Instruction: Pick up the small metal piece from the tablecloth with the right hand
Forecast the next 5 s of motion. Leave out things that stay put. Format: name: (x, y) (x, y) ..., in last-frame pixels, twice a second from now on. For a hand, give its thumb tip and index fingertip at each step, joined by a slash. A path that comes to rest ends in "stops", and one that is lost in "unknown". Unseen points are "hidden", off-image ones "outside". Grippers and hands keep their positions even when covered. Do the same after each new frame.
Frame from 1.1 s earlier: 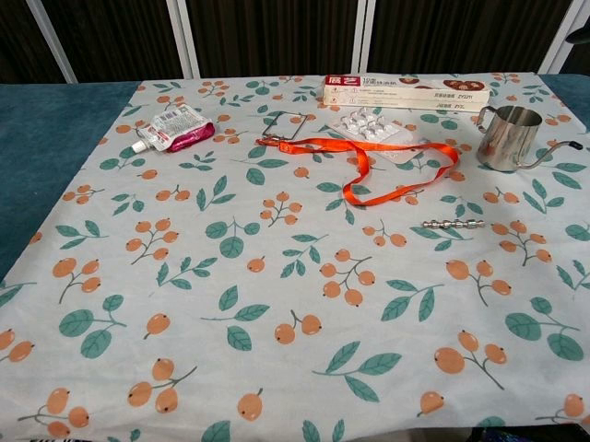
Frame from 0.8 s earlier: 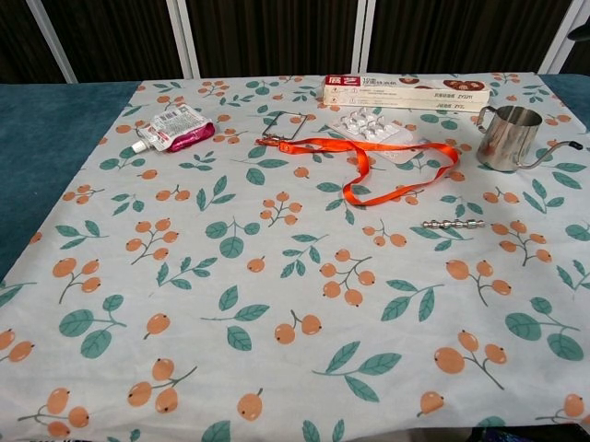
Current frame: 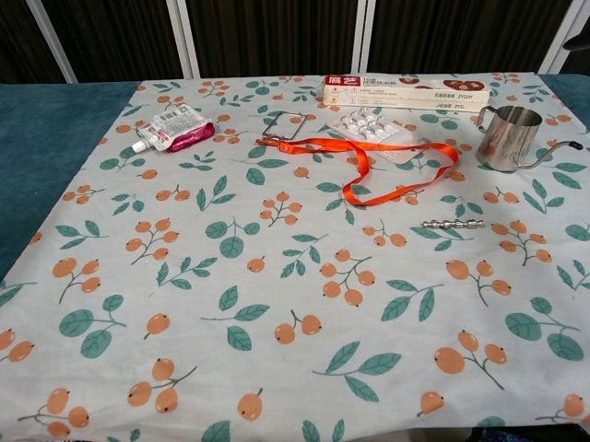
small beaded metal rod: (454, 224) (454, 224) (454, 224) (454, 224) (454, 224) (455, 225) (455, 227) (453, 227) (460, 199) (471, 153) (441, 98)
right robot hand: (564, 46)/(573, 0) (547, 87)/(516, 13) (493, 176)/(465, 135) (473, 221)/(458, 197) (457, 231)/(450, 214) (452, 232)/(447, 221) (451, 234)/(449, 227) (449, 233)/(448, 226) (456, 204)/(455, 197) (469, 158)/(467, 150) (440, 103)/(438, 95)

